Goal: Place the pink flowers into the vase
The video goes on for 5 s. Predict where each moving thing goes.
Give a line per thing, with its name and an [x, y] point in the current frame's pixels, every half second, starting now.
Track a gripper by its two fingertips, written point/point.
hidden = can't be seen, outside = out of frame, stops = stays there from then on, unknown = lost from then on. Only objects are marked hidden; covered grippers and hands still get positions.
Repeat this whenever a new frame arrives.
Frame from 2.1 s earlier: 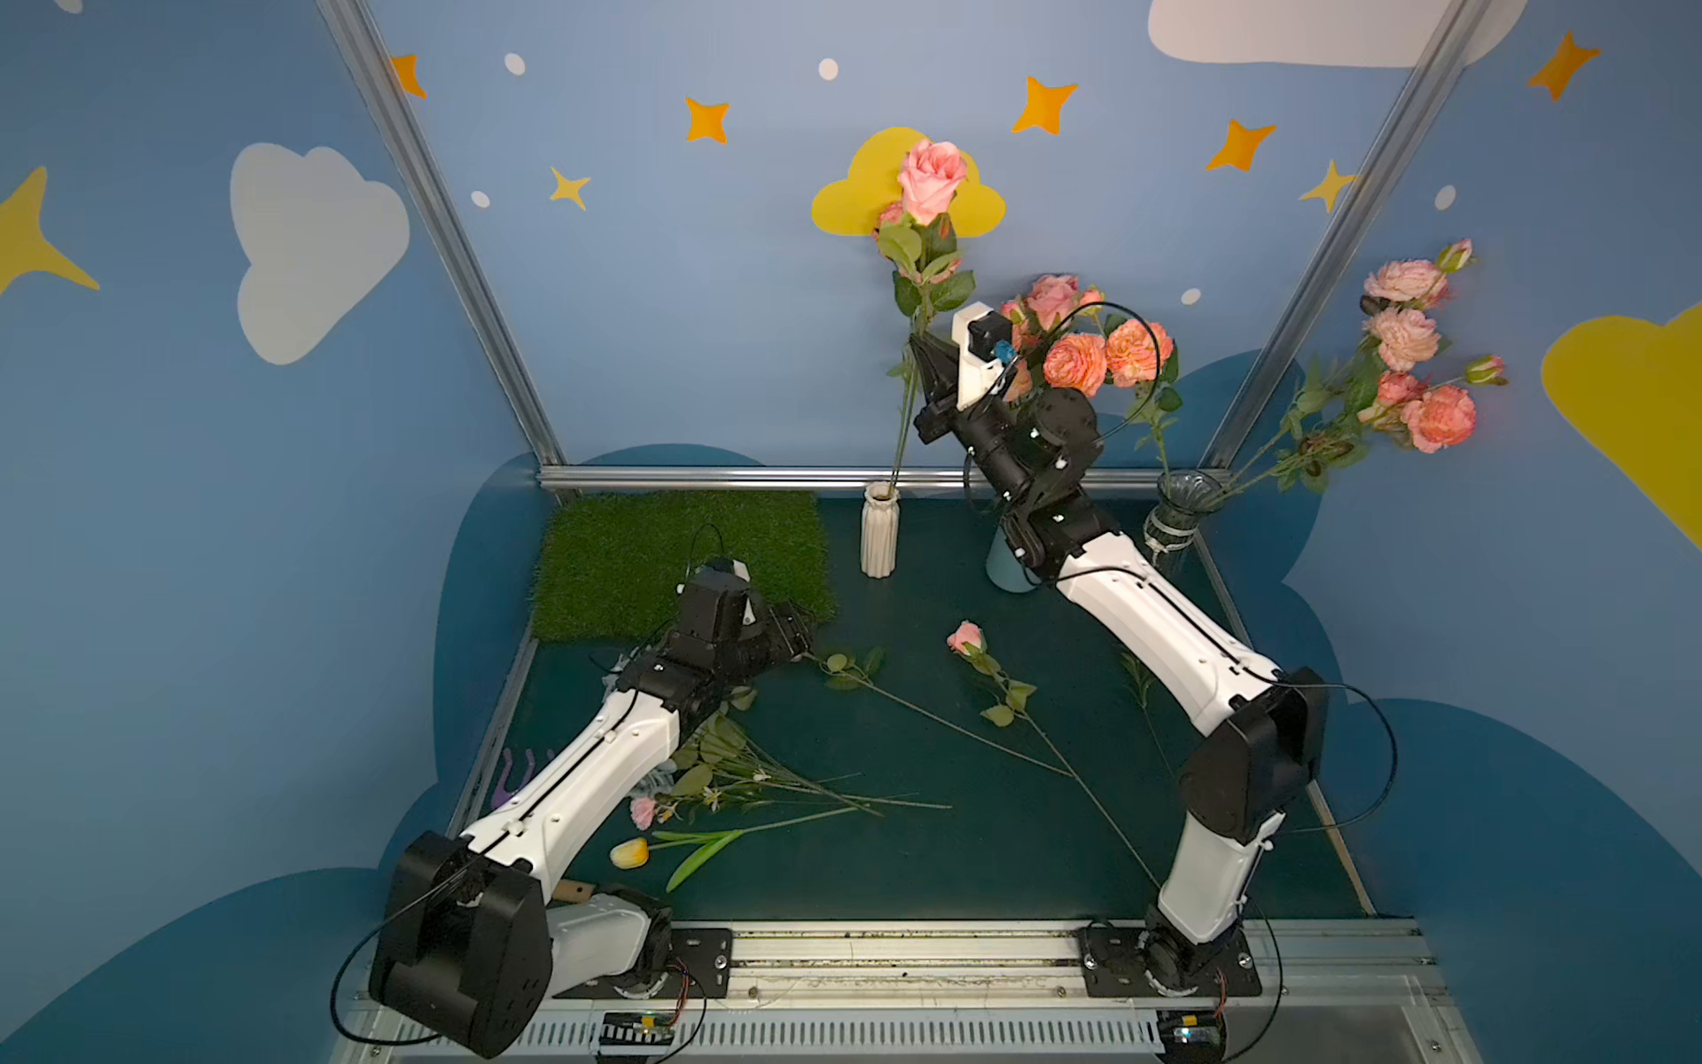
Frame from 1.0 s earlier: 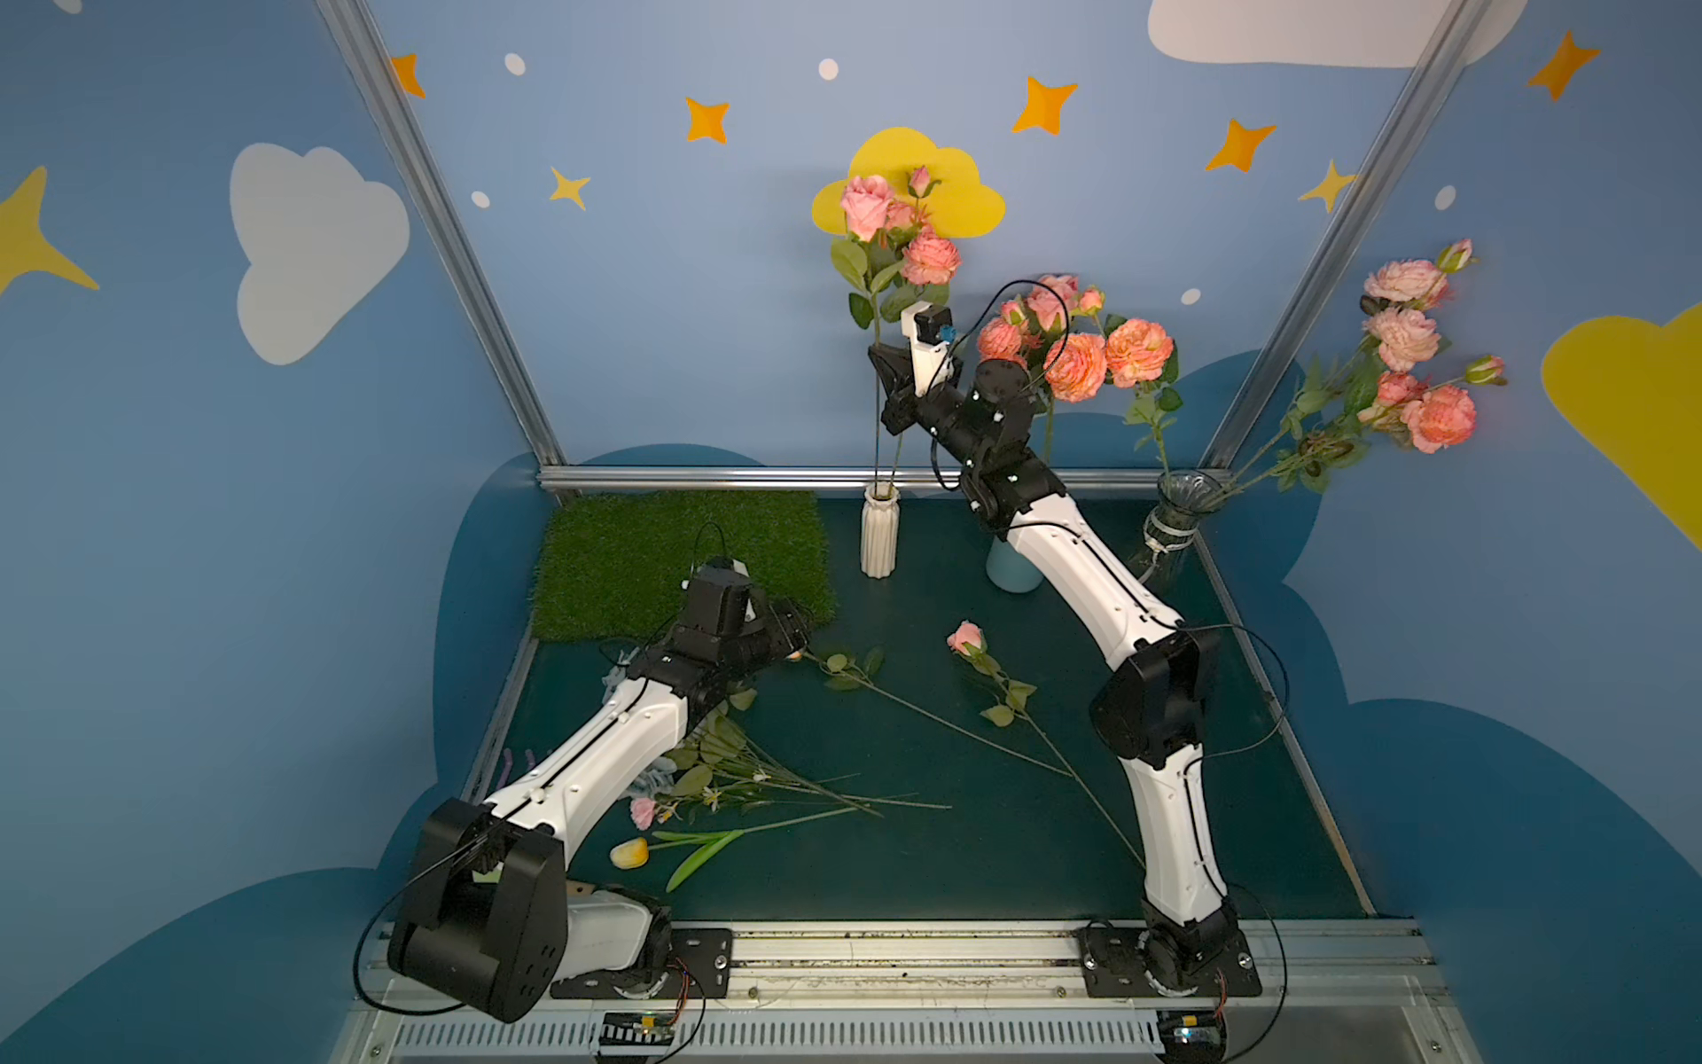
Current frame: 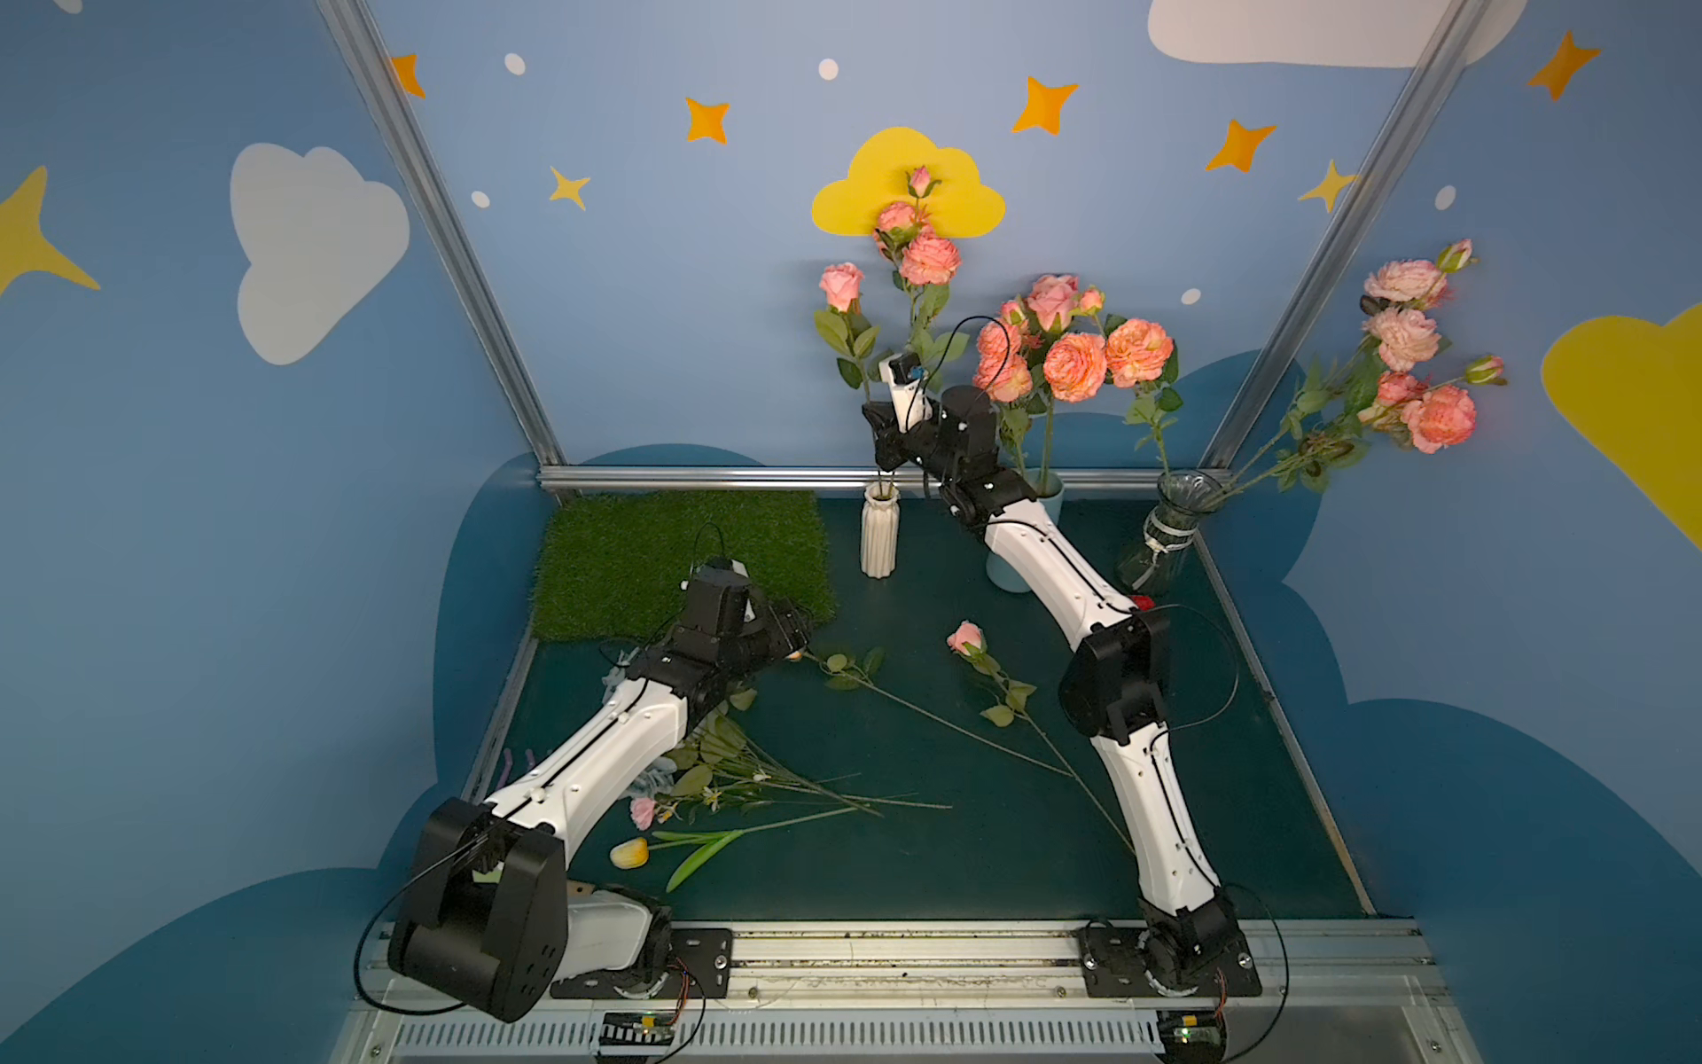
blue flower bunch: [697, 731] [697, 731] [697, 731] [697, 731] [697, 731] [697, 731] [697, 731] [697, 731] [697, 730] [699, 727] [716, 673]
left gripper: [806, 644]/[800, 625] [806, 645]/[800, 626] [807, 647]/[802, 629] [808, 650]/[803, 631] [794, 651]/[788, 632] [731, 642]/[722, 623] [655, 628]/[642, 610] [630, 626]/[616, 608] [624, 627]/[611, 608] stops
right gripper: [862, 407]/[870, 404] [859, 424]/[875, 412] [862, 430]/[881, 416] [872, 432]/[892, 420] [872, 506]/[890, 492] [841, 641]/[860, 625] [787, 730]/[806, 713] [756, 753]/[774, 733] [747, 752]/[763, 734] [754, 750]/[761, 741] [781, 714]/[786, 706]

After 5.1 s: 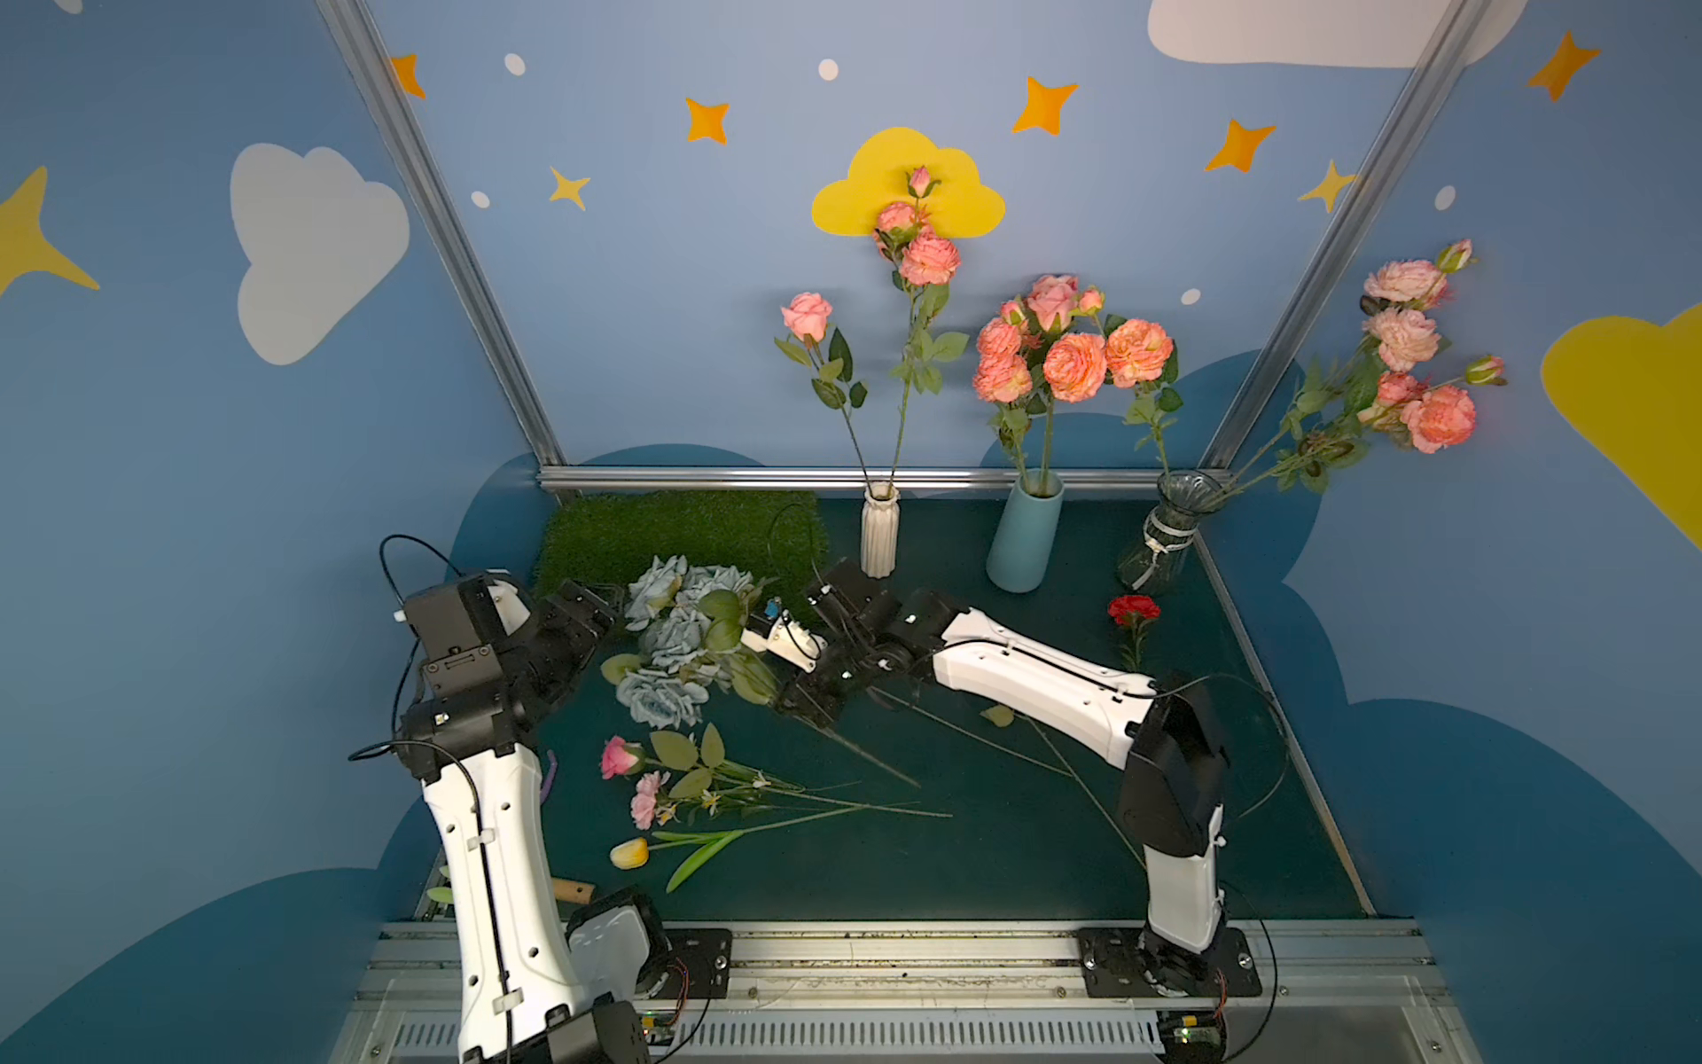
blue flower bunch: [721, 660] [825, 684] [844, 703] stops
ruffled light pink flower: [737, 785] [737, 785] [737, 785] [737, 785] [737, 785] [737, 785] [737, 785] [738, 783] [744, 784] [749, 772] [804, 717]
right gripper: [787, 705]/[792, 697] [868, 727]/[873, 719] [874, 740]/[888, 724] [822, 767]/[839, 746] [770, 797]/[783, 775] [762, 803]/[769, 780] [763, 802]/[769, 783] [763, 805]/[769, 793] [771, 813]/[777, 803] [786, 802]/[790, 793] [837, 743]/[841, 735]

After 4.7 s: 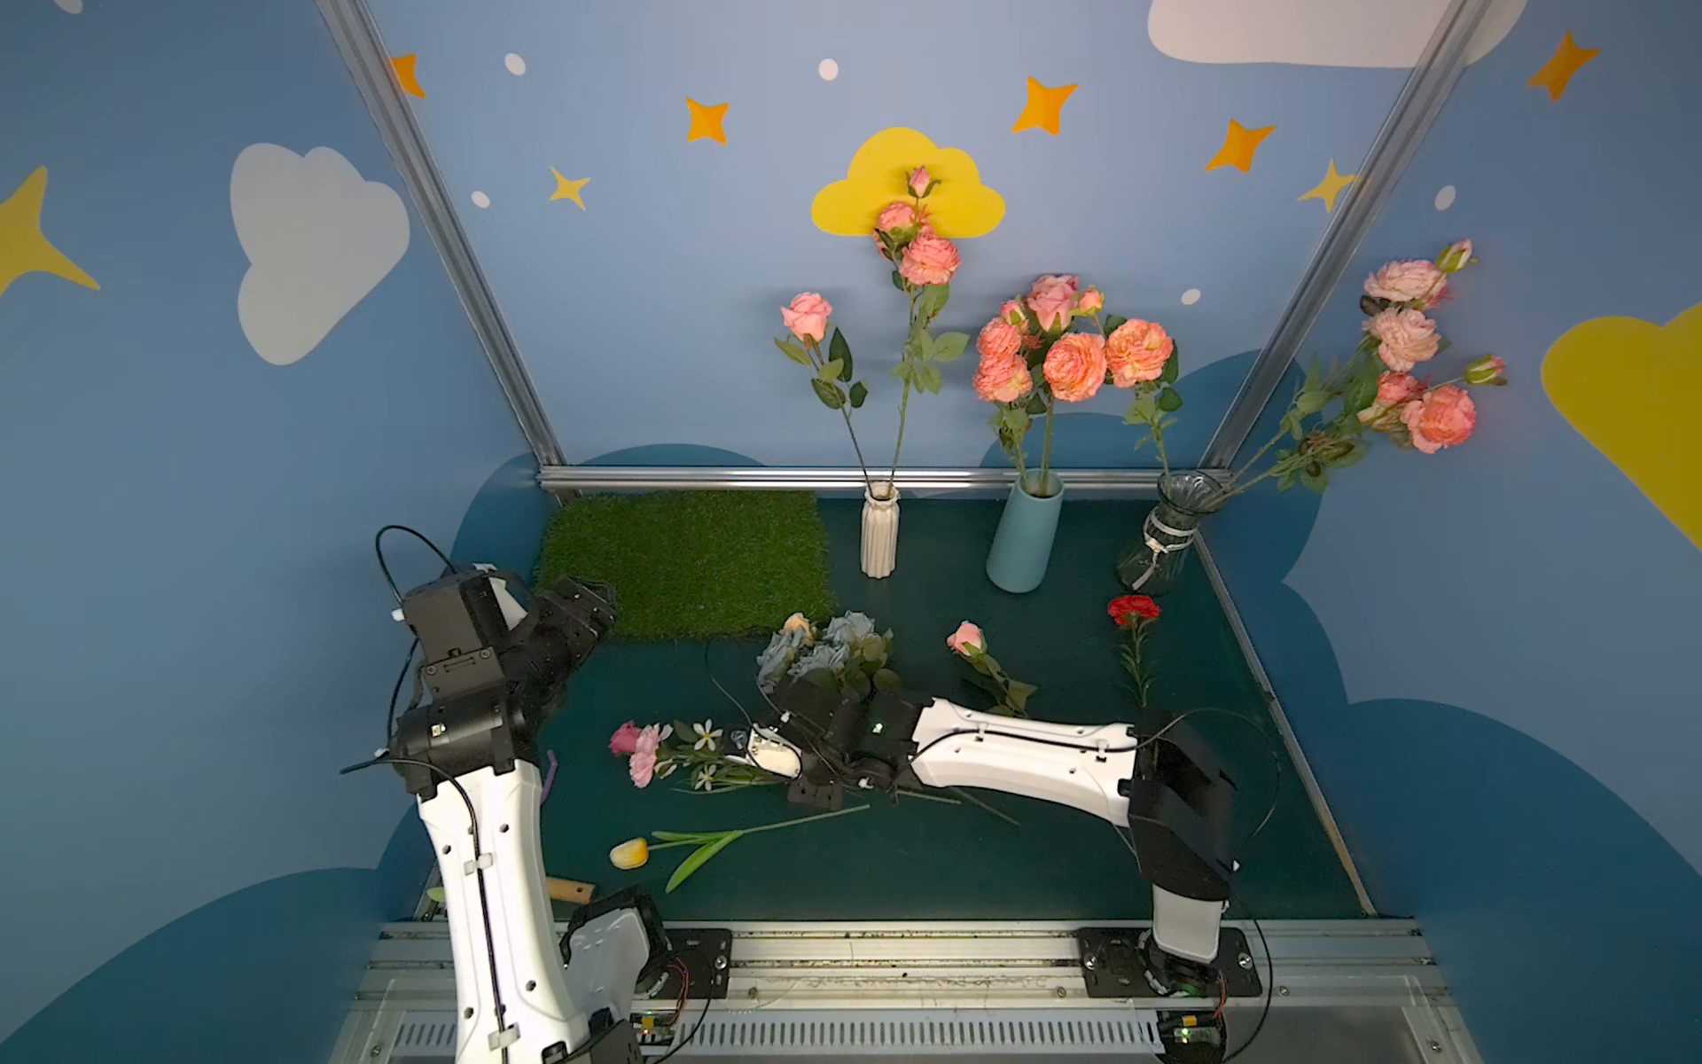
ruffled light pink flower: [750, 763] [840, 686] [851, 682] [818, 702] [806, 732] [803, 743] stops
left gripper: [612, 612]/[598, 593] [612, 609]/[598, 591] [620, 605]/[607, 586] [624, 604]/[611, 585] [625, 604]/[612, 585] [734, 627]/[727, 605] [883, 660]/[883, 633] [1008, 713]/[1013, 686] [1015, 724]/[1024, 697] [1022, 735]/[1035, 708] [1025, 740]/[1043, 716]
right gripper: [792, 793]/[795, 785] [867, 710]/[872, 702] [877, 723]/[883, 715] [851, 738]/[856, 730] [856, 746]/[867, 728] [933, 713]/[944, 686] [1029, 665]/[1037, 630] [1117, 678]/[1130, 652] [1130, 677]/[1144, 650] [1143, 676]/[1157, 649] [1145, 680]/[1158, 654]

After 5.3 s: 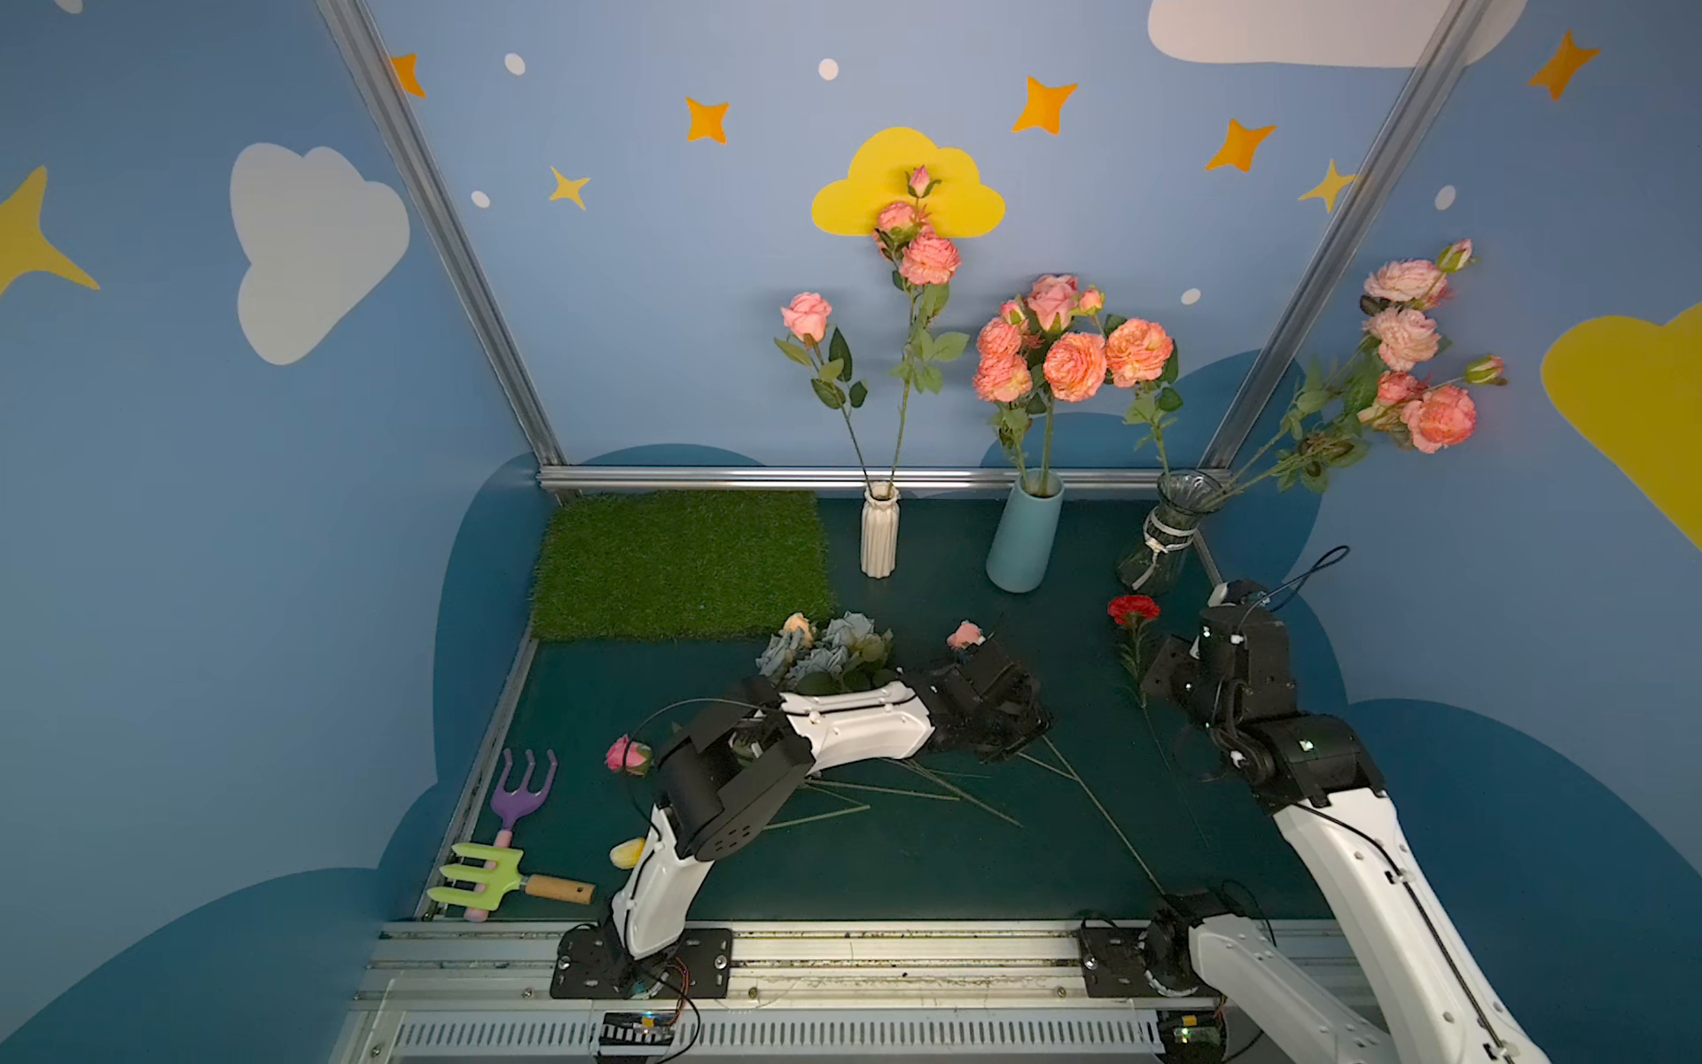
long-stemmed pale pink rose: [1026, 721] [1026, 721] [1026, 721] [1030, 718] [1030, 704] [1017, 646] [941, 553] [807, 517] [793, 535] [836, 558] [861, 571]
left gripper: [1026, 742]/[1048, 721] [1023, 741]/[1044, 720] [1023, 738]/[1042, 719] [1033, 729]/[1042, 719] [1033, 710]/[1038, 705] [1021, 659]/[1026, 654] [954, 586]/[960, 580] [832, 567]/[836, 560] [817, 591]/[818, 583] [851, 606]/[851, 598] [870, 613]/[870, 605]
right gripper: [1144, 684]/[1157, 657] [1144, 687]/[1157, 661] [1144, 689]/[1157, 662] [1144, 689]/[1157, 662] [1144, 689]/[1157, 662] [1144, 689]/[1157, 662] [1135, 686]/[1148, 659] [1077, 662]/[1091, 636] [971, 637]/[984, 616] [916, 636]/[925, 616] [898, 646]/[906, 624]

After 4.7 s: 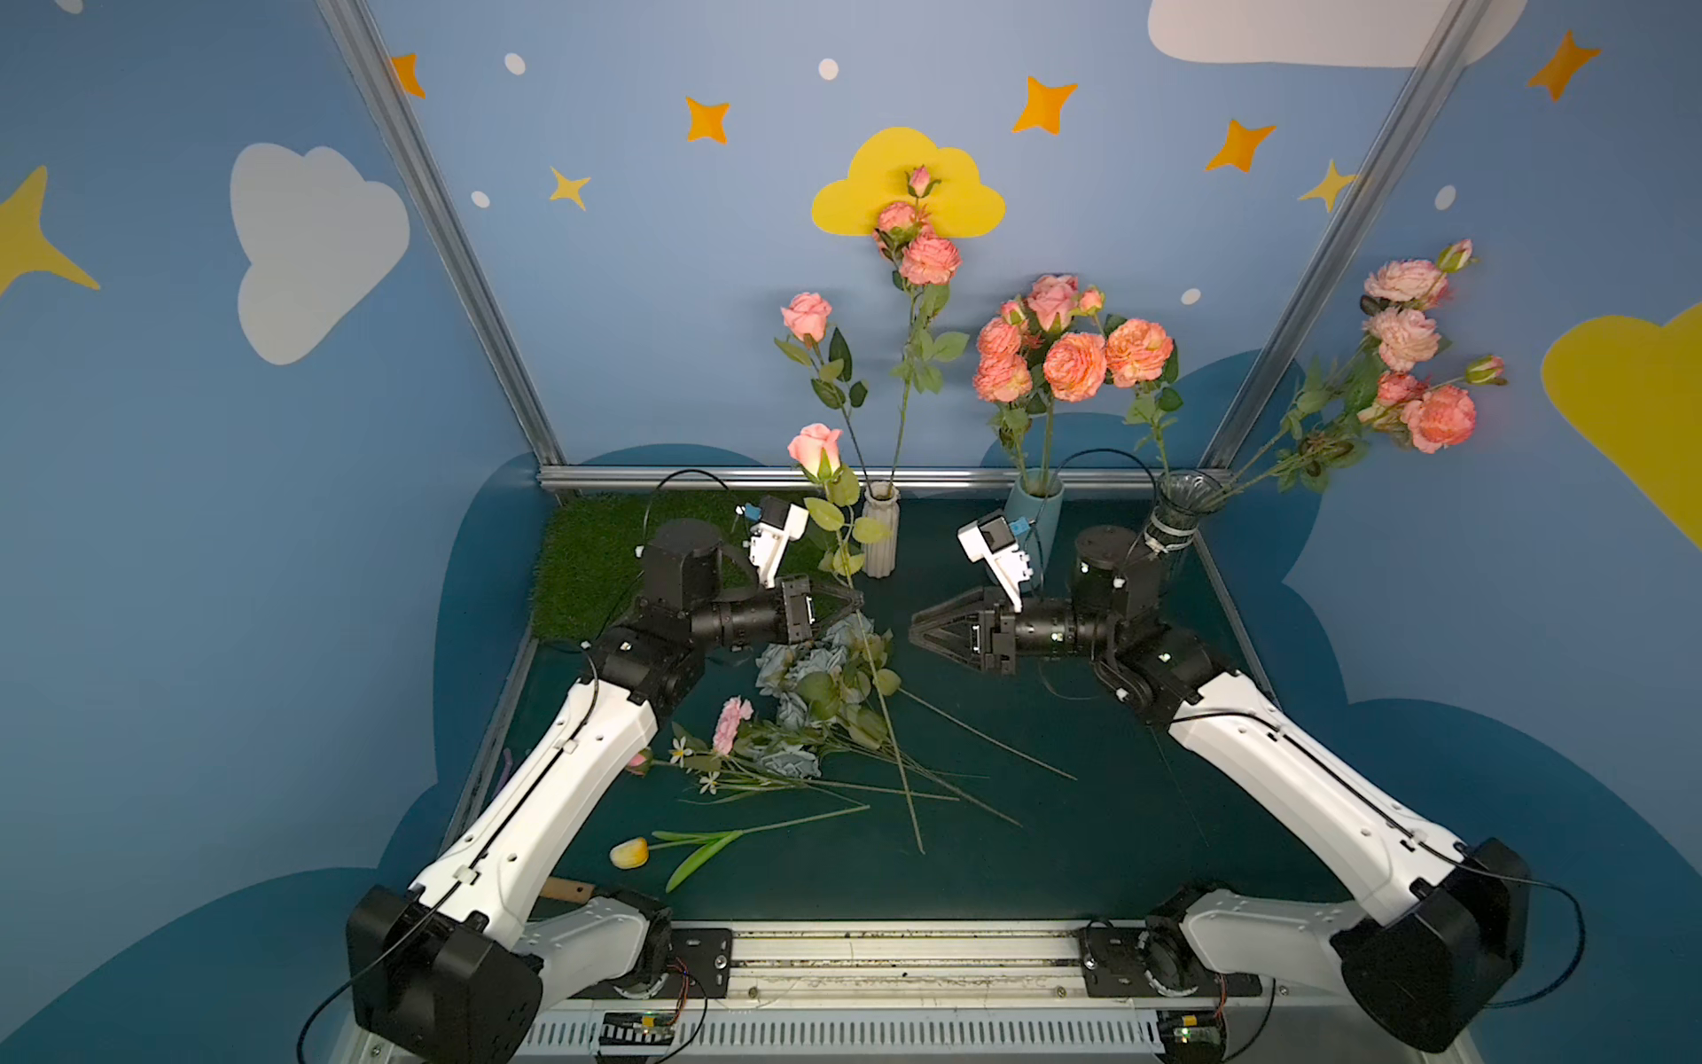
long-stemmed pale pink rose: [851, 567] [867, 574] [883, 580] [886, 576] [910, 565] [978, 543] [1021, 526] [1017, 487] [1021, 413] [1042, 337] [1043, 300]
left gripper: [862, 609]/[862, 601] [876, 615]/[876, 607] [891, 620]/[891, 612] [895, 627]/[891, 613] [887, 633]/[875, 606] [813, 619]/[795, 592] [720, 649]/[695, 625] [687, 670]/[660, 644] [681, 669]/[655, 644] [662, 664]/[637, 638] [627, 669]/[603, 642]
right gripper: [907, 638]/[915, 617] [892, 650]/[900, 629] [880, 657]/[888, 641] [889, 642]/[892, 634] [907, 631]/[910, 623] [973, 607]/[980, 601] [1014, 606]/[1022, 601] [1002, 588]/[1010, 583] [992, 513]/[1000, 508] [992, 420]/[1000, 415] [982, 375]/[990, 370]

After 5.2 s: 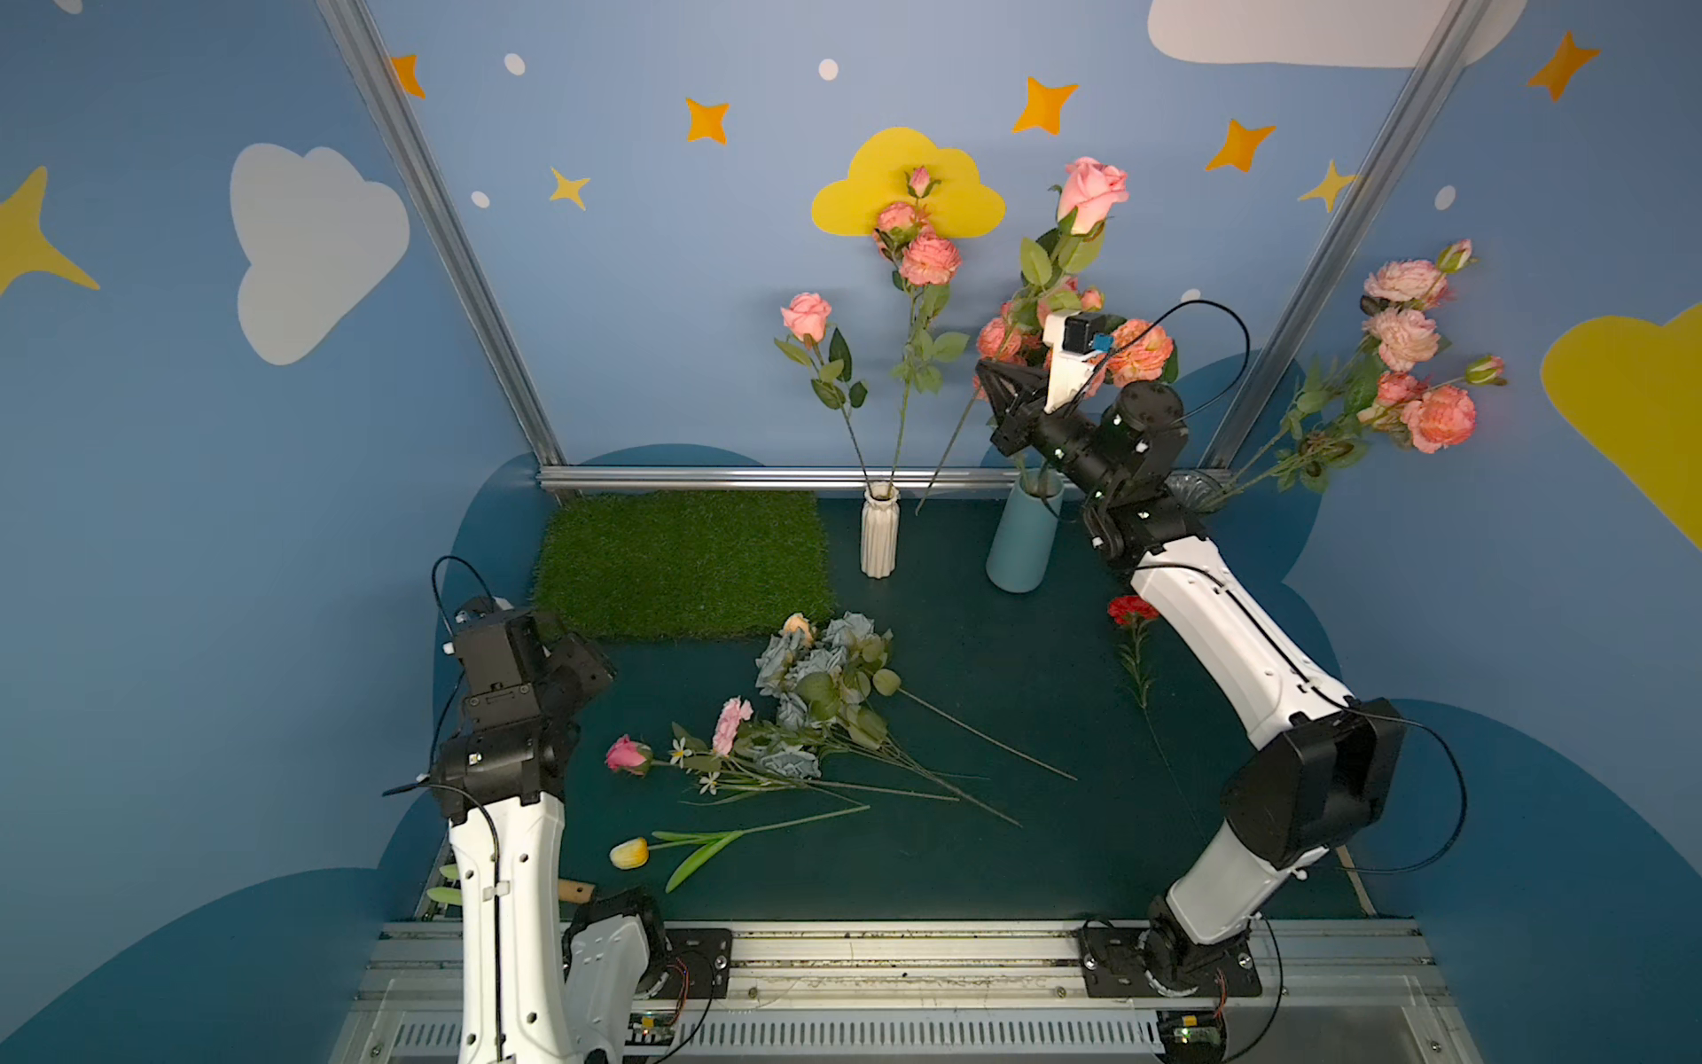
long-stemmed pale pink rose: [1037, 295] [1026, 295] [999, 292] [959, 299] [944, 302] [939, 301] [925, 314] [915, 335] [896, 354] [875, 375] [877, 383]
right gripper: [976, 370]/[984, 364] [963, 375]/[971, 370] [944, 368]/[952, 363] [917, 372]/[925, 367] [908, 370]/[916, 365] [904, 364]/[912, 359] [896, 372]/[904, 367] [891, 391]/[899, 386] [881, 409]/[889, 404] [867, 431]/[875, 426] [872, 436]/[886, 422]

